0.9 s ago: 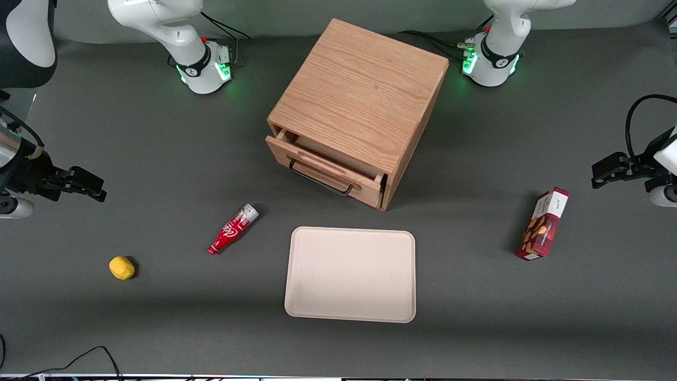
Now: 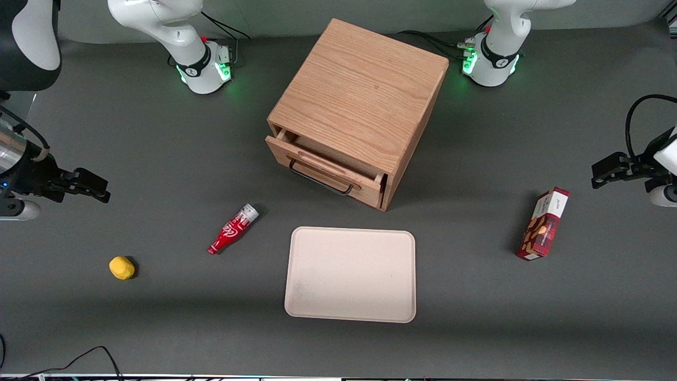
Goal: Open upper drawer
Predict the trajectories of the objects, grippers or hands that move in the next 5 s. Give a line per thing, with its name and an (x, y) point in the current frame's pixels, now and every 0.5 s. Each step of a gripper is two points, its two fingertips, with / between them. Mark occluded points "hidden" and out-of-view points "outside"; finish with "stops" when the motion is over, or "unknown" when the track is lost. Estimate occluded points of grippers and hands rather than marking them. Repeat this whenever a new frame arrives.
wooden upper drawer: (346, 131) (346, 131) (346, 131) (346, 131) (346, 131) (346, 131) (346, 131) (341, 140) (326, 166) (312, 192) (305, 205)
gripper: (65, 199)/(108, 199) (124, 193)/(167, 185) (196, 183)/(232, 158) (260, 185)/(283, 153) (290, 197)/(305, 163) (299, 199)/(311, 166) (304, 206)/(316, 173) (307, 220)/(319, 188) (284, 250)/(298, 217) (253, 280)/(269, 246) (242, 291)/(261, 257)

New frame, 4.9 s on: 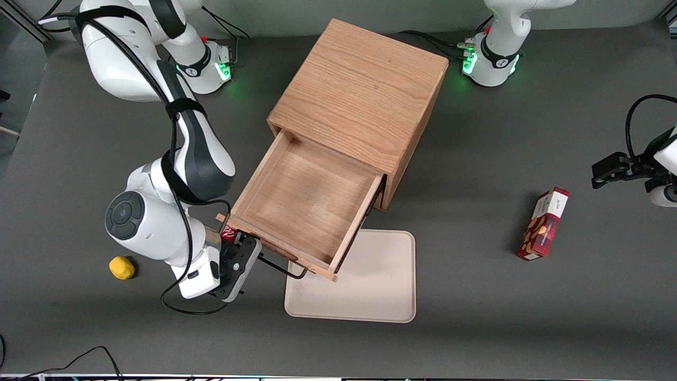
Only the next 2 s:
gripper: (242, 291)/(260, 257) (234, 284)/(261, 251) (168, 241)/(208, 216) (113, 194)/(153, 185) (49, 183)/(85, 186)

